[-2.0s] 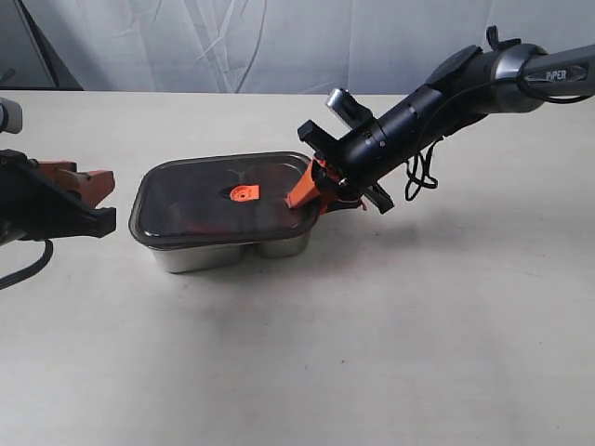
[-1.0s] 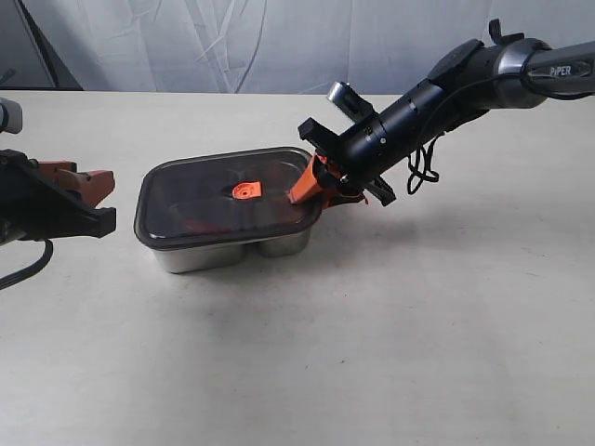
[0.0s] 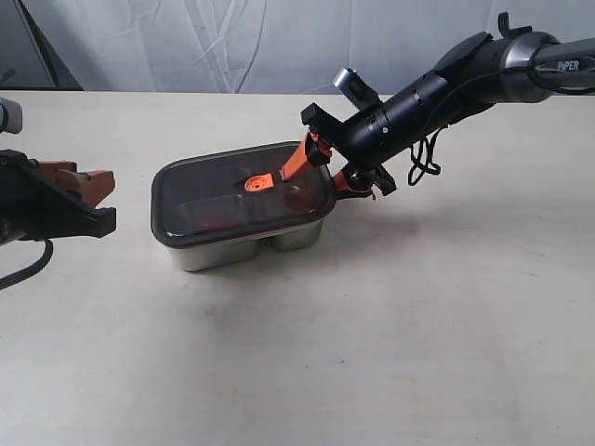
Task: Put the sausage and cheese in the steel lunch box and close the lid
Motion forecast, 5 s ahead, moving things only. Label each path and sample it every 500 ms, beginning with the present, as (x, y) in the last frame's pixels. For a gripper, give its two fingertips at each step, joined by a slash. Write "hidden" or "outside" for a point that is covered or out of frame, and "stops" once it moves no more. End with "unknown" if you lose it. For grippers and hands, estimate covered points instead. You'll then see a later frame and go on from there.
dark translucent lid with orange valve: (243, 193) (261, 193) stops
steel lunch box: (242, 213) (258, 214) stops
robot's left gripper: (71, 171)/(108, 180) (72, 172)/(108, 180) (72, 172)/(108, 180) (75, 165)/(110, 173) (183, 128)/(184, 128) (209, 164)/(209, 165) (211, 163)/(212, 163) (211, 163)/(211, 164) (201, 203)/(201, 203) (202, 206)/(203, 206) (202, 190)/(202, 190)
robot's right gripper: (288, 179)/(320, 202) (303, 187)/(337, 202) (321, 187)/(357, 198) (340, 171)/(365, 177) (321, 156)/(321, 156) (356, 176)/(356, 176) (358, 187)/(358, 187) (359, 186)/(359, 186) (316, 188)/(316, 188) (313, 193)/(313, 193) (312, 183)/(312, 183)

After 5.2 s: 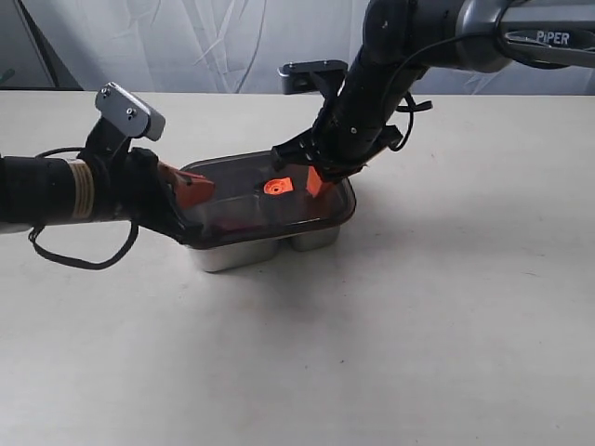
robot's left gripper: (203, 186)/(204, 187) (200, 220)/(200, 220) (207, 229)/(207, 229) (209, 230)/(210, 230) (211, 218)/(211, 218) (210, 206)/(210, 207) (212, 210)/(212, 210) (212, 210)/(212, 210) (211, 210)/(212, 210) (211, 210)/(212, 210) (197, 208)/(197, 208)
robot's right gripper: (315, 188)/(315, 188) (321, 203)/(321, 203) (319, 203)/(319, 203) (319, 210)/(319, 210) (319, 195)/(319, 195) (312, 168)/(312, 168) (378, 176)/(378, 176) (353, 186)/(353, 186) (363, 186)/(363, 186) (348, 203)/(348, 203) (352, 170)/(352, 170)

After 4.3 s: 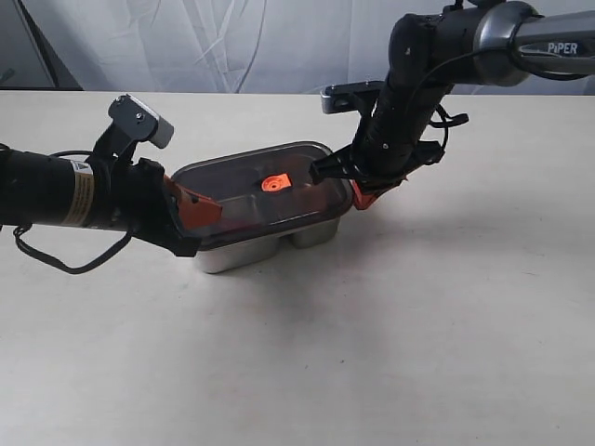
robot's left gripper: (211, 210)/(212, 210) (211, 210)/(212, 210) (194, 216)/(194, 217) (218, 233)/(218, 233) (229, 230)/(229, 230) (210, 140)/(210, 140) (153, 178)/(154, 179) (89, 290)/(89, 291) (89, 300)/(89, 300) outside outside
robot's right gripper: (357, 203)/(357, 203) (365, 207)/(365, 207) (315, 201)/(315, 201) (315, 207)/(315, 207) (308, 176)/(308, 176) (310, 117)/(310, 117) (313, 162)/(313, 162) (386, 290)/(386, 290) (371, 274)/(371, 274) (365, 265)/(365, 265) (362, 259)/(362, 259)

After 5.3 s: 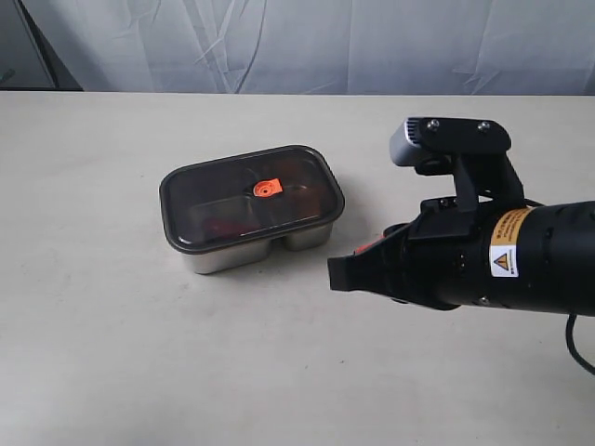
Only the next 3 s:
robot's right gripper: (362, 259)/(362, 259) (417, 172)/(417, 172) outside outside outside outside outside

